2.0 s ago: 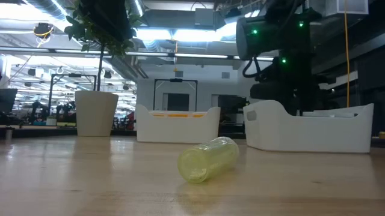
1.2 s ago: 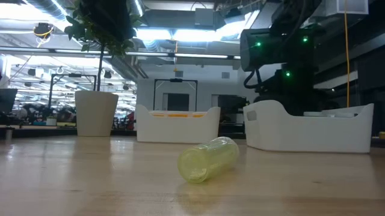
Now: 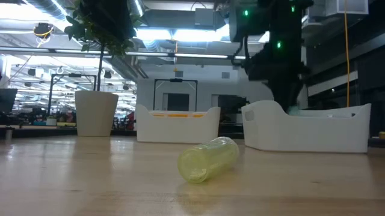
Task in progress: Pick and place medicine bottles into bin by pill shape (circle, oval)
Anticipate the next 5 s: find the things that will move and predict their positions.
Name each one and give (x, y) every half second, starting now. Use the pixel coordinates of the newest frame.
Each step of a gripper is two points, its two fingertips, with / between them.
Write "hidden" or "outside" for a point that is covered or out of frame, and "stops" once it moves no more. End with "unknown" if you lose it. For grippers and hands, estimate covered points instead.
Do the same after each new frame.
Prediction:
translucent pale blue medicine bottle: (288, 112) (298, 52) (302, 50) (280, 35) (273, 15) (270, 5) hidden hidden hidden hidden hidden
robot's left gripper: (125, 41)/(134, 38) (127, 40)/(136, 36) (214, 3)/outside (254, 27)/(265, 9) (256, 25)/(267, 7) outside outside outside outside outside outside
robot's right gripper: (281, 118)/(285, 116) (295, 58)/(296, 58) (303, 61)/(303, 65) (280, 42)/(280, 46) (268, 9)/(268, 15) (264, 4)/(265, 10) outside outside outside stops

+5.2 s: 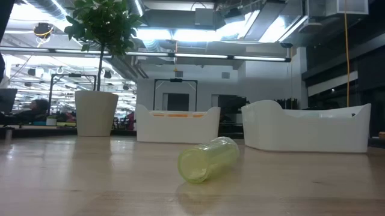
translucent pale blue medicine bottle: hidden hidden hidden hidden (254, 8) (253, 20) (256, 26) (256, 26) (256, 25) (257, 28) (265, 48)
robot's left gripper: outside outside outside outside (252, 26)/(255, 21) (249, 36)/(252, 31) (252, 42)/(255, 37) (252, 41)/(256, 37) (252, 41)/(256, 36) (250, 44)/(256, 37) (228, 46)/(237, 38)
robot's right gripper: outside outside outside outside outside outside/(259, 16) (256, 3)/(251, 22) (256, 4)/(251, 20) (254, 7)/(251, 18) (254, 9)/(251, 18) (257, 23)/(256, 31)

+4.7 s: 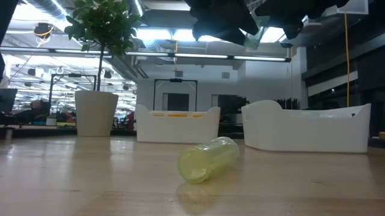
translucent pale blue medicine bottle: (257, 30) (272, 64) (274, 96) hidden hidden hidden hidden hidden hidden hidden hidden
robot's left gripper: (246, 43)/(255, 34) (217, 45)/(226, 39) (216, 45)/(224, 39) (216, 45)/(224, 39) (216, 45)/(225, 39) (216, 45)/(225, 39) (216, 45)/(225, 39) (216, 45)/(225, 39) (216, 45)/(225, 39) (214, 46)/(224, 39) (185, 55)/(202, 38)
robot's right gripper: (254, 14)/(251, 23) (265, 51)/(267, 56) (268, 85)/(273, 87) (265, 106)/(272, 107) (265, 115)/(272, 115) (267, 118)/(273, 118) (265, 116)/(271, 116) (264, 117)/(271, 117) (257, 113)/(271, 114) (262, 73)/(274, 72) (360, 70)/(351, 68)

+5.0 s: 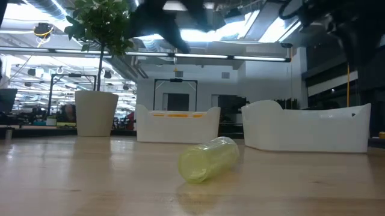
translucent yellow medicine bottle: (208, 160) (208, 160) (208, 160) (207, 158) (205, 157) (218, 138) (239, 110) hidden hidden hidden hidden
robot's left gripper: (185, 55)/(202, 38) (186, 83)/(208, 63) (185, 106)/(216, 82) (186, 157)/(218, 148) (181, 161)/(208, 159) (179, 166)/(192, 167) (248, 67)/(256, 63) outside outside outside outside
robot's right gripper: (360, 70)/(351, 68) outside outside outside outside outside outside/(378, 41) outside outside outside outside

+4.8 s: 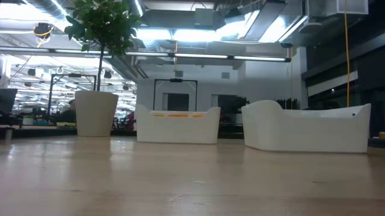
translucent yellow medicine bottle: hidden hidden hidden hidden hidden hidden hidden hidden hidden (282, 56) (290, 87)
robot's right gripper: outside outside outside/(309, 2) outside outside outside outside outside outside (276, 15)/(274, 22) (285, 81)/(288, 83)

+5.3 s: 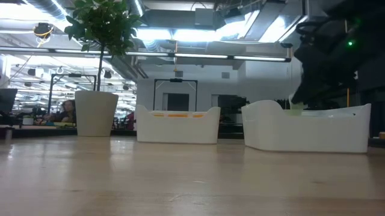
translucent yellow medicine bottle: (296, 110) (297, 116) (297, 123) (297, 125) stops
robot's left gripper: outside outside outside outside outside outside outside (171, 8)/outside (137, 38)/(137, 27) (110, 53)/(109, 42) (107, 61)/(105, 51)
robot's right gripper: (292, 104)/(297, 105) (294, 111)/(299, 113) (294, 117)/(299, 118) (292, 117)/(298, 118) (291, 117)/(300, 118) (290, 98)/(298, 99) (276, 44)/(282, 53) (305, 19)/(303, 30) outside outside/(315, 18) (325, 31)/(310, 43)

